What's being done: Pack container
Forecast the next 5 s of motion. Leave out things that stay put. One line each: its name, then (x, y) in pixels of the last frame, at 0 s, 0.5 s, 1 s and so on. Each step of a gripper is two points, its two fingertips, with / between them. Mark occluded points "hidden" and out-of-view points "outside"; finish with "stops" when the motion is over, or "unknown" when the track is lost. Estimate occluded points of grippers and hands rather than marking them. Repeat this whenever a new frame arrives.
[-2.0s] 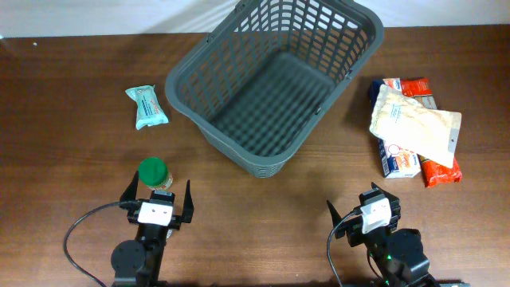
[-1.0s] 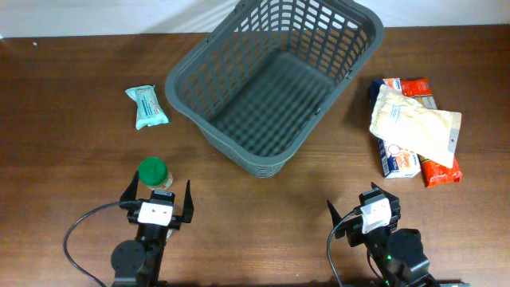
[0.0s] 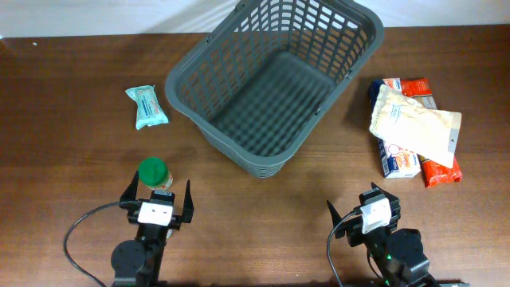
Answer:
grey plastic basket: (273, 86) (273, 86) (273, 86) (273, 86) (273, 86) (273, 86) (273, 86) (273, 85) (269, 81) (265, 76) (251, 60)
robot's left gripper: (143, 173)/(187, 181) (143, 173)/(187, 181) (143, 173)/(187, 181) (143, 173)/(187, 181) (148, 171)/(192, 180) (166, 171)/(208, 192) (228, 185)/(258, 226) (286, 195)/(296, 218) (306, 179)/(306, 179) (289, 152)/(289, 152) (228, 117)/(228, 117)
robot's right gripper: (331, 201)/(369, 186) (326, 196)/(355, 194) (330, 195)/(337, 194) (351, 113)/(351, 113) (351, 36)/(351, 36) (360, 32)/(360, 32) (356, 36)/(356, 36) (355, 40)/(355, 40) (355, 40)/(355, 40) (355, 39)/(355, 39) (354, 44)/(354, 44)

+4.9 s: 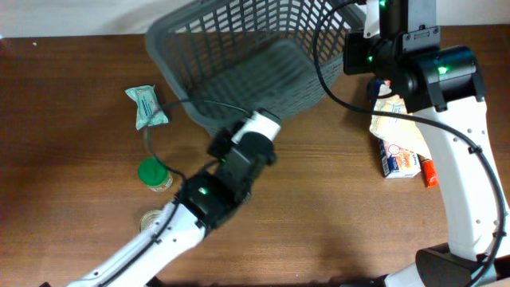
grey plastic basket: (253, 61) (241, 56) (237, 57) (239, 58) (241, 56) (242, 56) (242, 56) (243, 56) (244, 56) (246, 56) (250, 57)
robot's left gripper: (243, 123)/(243, 123) (201, 109)/(201, 109) (195, 111)/(195, 111) (194, 111)/(194, 111) (194, 114)/(194, 114) (199, 119)/(214, 125) (203, 118)/(210, 120) (220, 126)/(220, 126) (212, 123)/(212, 123) (213, 117)/(213, 117) (211, 116)/(211, 116)
robot's right gripper: (355, 42)/(355, 42) (336, 38)/(336, 38) (321, 44)/(321, 44) (327, 57)/(327, 57) (323, 54)/(336, 52) (313, 66)/(347, 64) (329, 52)/(345, 52) (323, 15)/(323, 15) (312, 42)/(312, 42) (315, 56)/(315, 56) (314, 76)/(314, 76)

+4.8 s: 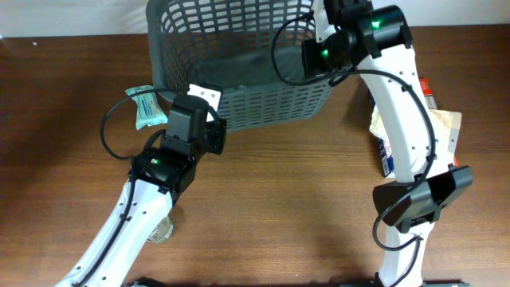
grey plastic basket: (247, 56) (254, 60) (260, 63) (260, 66) stops
robot's left gripper: (212, 116)/(212, 116) (208, 116)/(208, 116) (184, 82)/(184, 82) (205, 60)/(205, 60) (206, 78)/(206, 78) (204, 73)/(204, 73) (172, 79)/(172, 79) (136, 127)/(136, 127) (144, 146)/(160, 151) (128, 141)/(177, 157) (128, 141)/(177, 157)
robot's right gripper: (311, 67)/(312, 67) (309, 87)/(309, 87) (314, 75)/(314, 75) (339, 69)/(339, 69) (342, 71)/(342, 71) (345, 71)/(345, 71) (371, 75)/(371, 75) (395, 111)/(395, 111) (432, 158)/(432, 158) (413, 132)/(454, 147) (405, 114)/(443, 125)

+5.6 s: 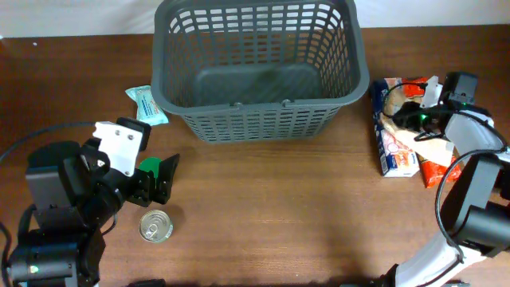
beige paper pouch: (418, 128) (422, 127) (445, 98) (411, 73) (328, 65) (245, 57) (217, 66) (226, 86) (229, 94) stops
robot's right gripper: (398, 119)/(409, 123) (403, 122)/(403, 122) (424, 89)/(424, 89) (457, 16)/(457, 16) outside (214, 65)/(215, 65) (201, 83)/(206, 46) (318, 23)/outside (460, 53)/outside (435, 86)/(474, 95) (415, 110)/(450, 115)

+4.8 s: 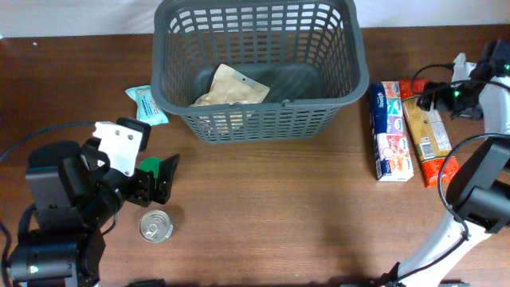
red-ended spaghetti packet: (430, 132) (429, 132) (426, 131) (427, 118) (429, 71) (431, 24) (304, 27) (270, 59) (266, 103) (265, 112) (265, 112)
robot's right gripper: (420, 103)/(456, 109) (409, 121)/(442, 126) (414, 128)/(433, 131) (424, 127)/(426, 128) (451, 92)/(453, 93) outside (290, 18)/(291, 15) (271, 64)/(275, 47) (310, 37)/outside (474, 43)/outside (437, 69)/(476, 77)

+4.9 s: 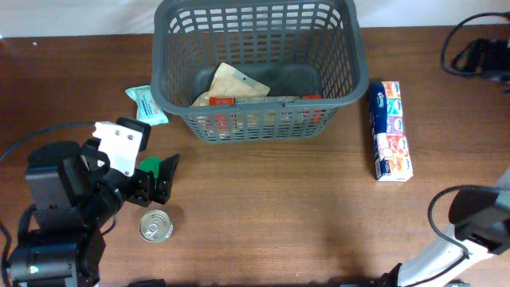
multicoloured tissue multipack: (390, 131) (390, 131) (390, 131) (390, 131) (388, 133) (385, 136) (398, 104) (432, 49) (373, 44) (315, 40) (267, 70)
robot's right gripper: (449, 65)/(491, 73) (394, 88)/(428, 91) (371, 108)/(404, 109) (368, 114)/(400, 115) (368, 122)/(393, 123) (372, 125)/(387, 127) (390, 90)/(401, 93) (436, 18)/(449, 24) outside outside (255, 14)/outside

